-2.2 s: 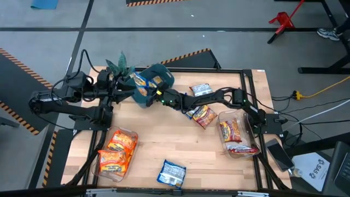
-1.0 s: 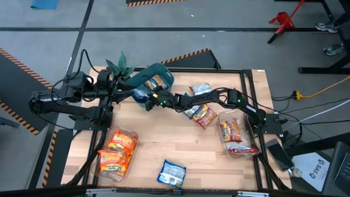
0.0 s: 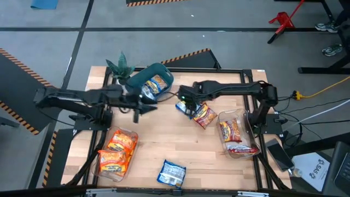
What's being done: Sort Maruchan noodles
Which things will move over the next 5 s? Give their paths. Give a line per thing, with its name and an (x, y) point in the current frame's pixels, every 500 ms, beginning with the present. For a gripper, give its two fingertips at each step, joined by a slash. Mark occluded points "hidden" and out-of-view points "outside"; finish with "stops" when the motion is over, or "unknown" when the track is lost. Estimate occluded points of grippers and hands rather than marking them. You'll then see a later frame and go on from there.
blue noodle packet: (188, 106) (188, 106) (188, 106) (189, 107) (188, 115) (186, 119) (186, 119) (186, 119) (185, 119) (181, 114) (161, 87)
robot's left gripper: (158, 103)/(157, 108) (180, 114)/(180, 118) (183, 106)/(185, 109) (181, 106)/(183, 110) (180, 120)/(182, 122) (178, 123)/(179, 126) (178, 123)/(180, 125) (178, 122)/(180, 125) (179, 122)/(180, 124) (175, 125)/(176, 127) (154, 111)/(154, 114)
robot's right gripper: (189, 105)/(190, 99) (194, 119)/(196, 113) (195, 116)/(198, 110) (195, 115)/(197, 109) (194, 107)/(198, 103) (189, 110)/(192, 106) (187, 112)/(190, 109) (186, 117)/(190, 114) (187, 119)/(188, 117) (185, 114)/(187, 113) (167, 83)/(169, 80)

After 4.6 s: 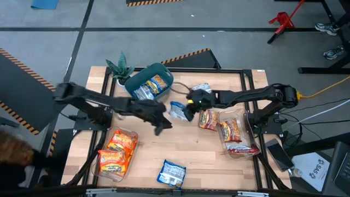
blue noodle packet: (179, 112) (157, 81) (154, 78) (153, 80) (154, 83) (155, 83) (156, 82) stops
robot's left gripper: (172, 125)/(173, 128) (150, 108)/(149, 111) (145, 107)/(144, 110) (145, 106)/(144, 110) (145, 108)/(144, 111) (145, 108)/(144, 111) (145, 108)/(144, 112) (145, 116)/(144, 120) (164, 145)/(164, 149) (171, 160)/(171, 160) (167, 168)/(167, 168)
robot's right gripper: (182, 110)/(184, 108) (162, 80)/(164, 78) (159, 76)/(161, 73) (157, 80)/(161, 74) (147, 86)/(153, 77) (145, 94)/(147, 92) (155, 86)/(155, 85) (167, 83)/(167, 82) (202, 96)/(202, 96) (212, 130)/(212, 129) (211, 133)/(211, 133)

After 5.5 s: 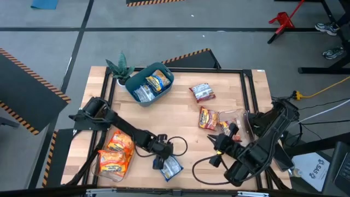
blue noodle packet: (168, 166) (169, 164) (171, 161) (172, 159) (171, 158) (171, 157) (170, 156) (162, 136) (152, 112) (143, 88) (141, 84)
robot's left gripper: (166, 155)/(166, 155) (167, 149)/(167, 149) (167, 149)/(167, 149) (167, 149)/(167, 149) (168, 147)/(168, 147) (168, 147)/(168, 147) (169, 147)/(169, 147) (167, 138)/(167, 138) (150, 124)/(150, 124) (129, 104)/(129, 104) (130, 106)/(130, 106)
robot's right gripper: (208, 137)/(208, 136) (192, 158)/(193, 151) (179, 171)/(176, 162) (176, 168)/(172, 159) (181, 175)/(177, 165) (179, 165)/(175, 156) (175, 159)/(173, 153) (174, 157)/(174, 157) (164, 139)/(164, 139) (148, 92)/(148, 92) (146, 82)/(146, 82)

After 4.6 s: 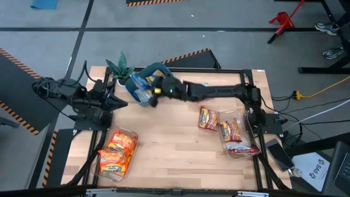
blue noodle packet: (141, 83) (141, 85) (142, 86) (143, 88) (145, 87) (146, 86) (146, 87) (146, 88) stops
robot's right gripper: (147, 87)/(147, 87) (145, 82)/(145, 82) (143, 82)/(143, 82) (144, 86)/(144, 86) (150, 87)/(153, 85) (156, 79)/(159, 77) (158, 81)/(161, 79) (156, 89)/(159, 87) (144, 93)/(146, 90) (155, 87)/(157, 84) (145, 95)/(146, 92)

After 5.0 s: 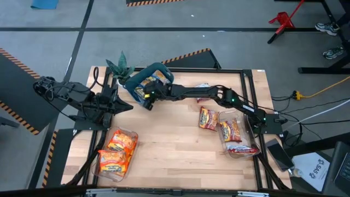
dark red noodle packet: (209, 119) (209, 119) (209, 119) (209, 119) (209, 119) (209, 119) (209, 119) (207, 118) (203, 117) (198, 116) (210, 128)
robot's left gripper: (134, 108)/(134, 108) (134, 108)/(134, 108) (134, 108)/(134, 108) (138, 110)/(138, 110) (157, 125)/(157, 125) (163, 139)/(163, 139) (164, 140)/(164, 140) (164, 138)/(164, 138) (164, 139)/(164, 139) stops
robot's right gripper: (145, 95)/(146, 92) (144, 86)/(146, 83) (149, 94)/(150, 91) (163, 82)/(164, 79) (202, 86)/(204, 83) (208, 129)/(209, 125) (201, 136)/(204, 126) (207, 125)/(209, 120) (204, 124)/(204, 124) (201, 122)/(201, 122) (219, 133)/(219, 133)

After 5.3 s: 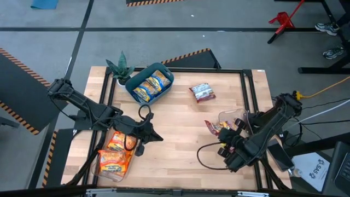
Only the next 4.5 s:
dark red noodle packet: (215, 129) (214, 141) (211, 144) (207, 147) (205, 149) (205, 149) (206, 148) (205, 146) (205, 139) (204, 136)
robot's left gripper: (163, 140)/(163, 140) (163, 140)/(163, 140) (172, 147)/(172, 147) (196, 147)/(196, 147) (199, 144)/(199, 144) (195, 145)/(195, 145) (195, 145)/(195, 145) (194, 146)/(194, 146) (190, 147)/(190, 147) (185, 146)/(185, 146)
robot's right gripper: (223, 132)/(223, 132) (228, 126)/(228, 126) (223, 137)/(223, 137) (226, 151)/(227, 148) (221, 156)/(223, 152) (216, 164)/(217, 156) (210, 161)/(208, 150) (208, 153)/(208, 151) (207, 147)/(207, 147) (207, 139)/(207, 139)

